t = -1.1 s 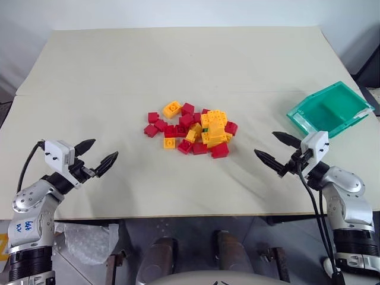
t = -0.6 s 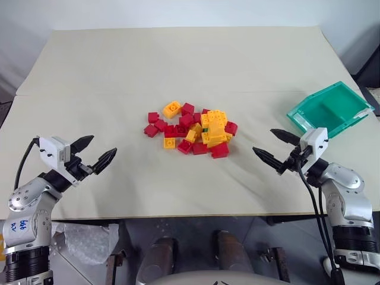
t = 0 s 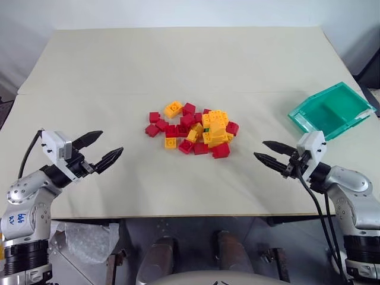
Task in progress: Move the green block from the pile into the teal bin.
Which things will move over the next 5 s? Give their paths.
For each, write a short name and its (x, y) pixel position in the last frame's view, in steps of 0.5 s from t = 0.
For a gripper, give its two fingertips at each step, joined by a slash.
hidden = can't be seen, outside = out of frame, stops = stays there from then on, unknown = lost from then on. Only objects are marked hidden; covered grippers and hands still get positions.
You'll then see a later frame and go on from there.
green block: (210, 128) (210, 128) hidden hidden (207, 129) (210, 129) (210, 129) (209, 129) (208, 128) (206, 127) (206, 119)
small yellow block: (207, 120) (207, 120) (207, 120) (212, 94) (220, 72) (224, 72) (224, 72) (224, 72) (222, 72) stops
long yellow block: (217, 118) (217, 118) (217, 118) (212, 104) (210, 95) (214, 95) (214, 95) (214, 95) (213, 94) stops
long yellow block: (216, 131) (216, 131) hidden hidden hidden (248, 121) (250, 121) (250, 121) hidden hidden hidden
small yellow block: (196, 129) (196, 129) (196, 129) (193, 129) (193, 129) (195, 129) (195, 129) (195, 129) (194, 129) (192, 128) (187, 125)
left gripper: (103, 131)/(123, 148) (137, 133)/(145, 158) (144, 138)/(150, 165) (143, 133)/(151, 160) (142, 130)/(153, 156) (140, 130)/(150, 156) (139, 129)/(149, 154) (140, 126)/(150, 152) (141, 126)/(151, 153) (142, 127)/(151, 154) (145, 127)/(154, 154)
right gripper: (262, 142)/(254, 153) (221, 146)/(221, 148) (189, 138)/(190, 140) (204, 124)/(206, 127) (220, 122)/(221, 124) (240, 129)/(238, 135) (282, 111)/(269, 136) (250, 110)/(237, 134) (218, 112)/(214, 136) (192, 114)/(196, 137) (201, 108)/(203, 127)

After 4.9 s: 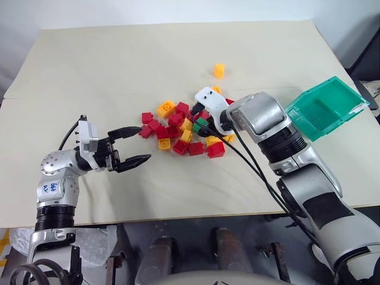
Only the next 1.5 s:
green block: (201, 125) (228, 98) (314, 81) (332, 99)
small yellow block: (219, 71) (224, 71) (224, 71) (228, 71)
long yellow block: (210, 93) (214, 93) (214, 93) (218, 93)
small red block: (228, 105) (232, 105) (232, 105) (236, 105)
square yellow block: (213, 139) (218, 138) stops
left gripper: (142, 129)/(151, 156) (156, 122)/(166, 148) (199, 109)/(207, 138) (214, 103)/(221, 129)
right gripper: (192, 113)/(198, 132) (233, 88)/(224, 107) (319, 79)/(309, 92) (322, 94)/(324, 109)

